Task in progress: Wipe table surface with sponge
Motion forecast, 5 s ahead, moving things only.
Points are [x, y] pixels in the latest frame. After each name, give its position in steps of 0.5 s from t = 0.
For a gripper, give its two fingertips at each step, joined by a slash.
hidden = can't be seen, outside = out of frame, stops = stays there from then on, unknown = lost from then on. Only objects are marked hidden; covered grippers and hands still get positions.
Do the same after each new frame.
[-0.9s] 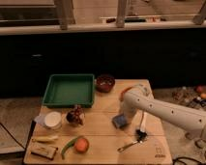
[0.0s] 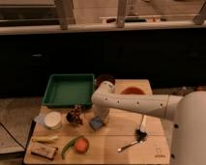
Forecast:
blue sponge: [97, 123] [103, 126] [117, 125] stops
robot's right gripper: [99, 121]/[98, 120] [105, 124]/[104, 124] [119, 123]/[118, 122] stops

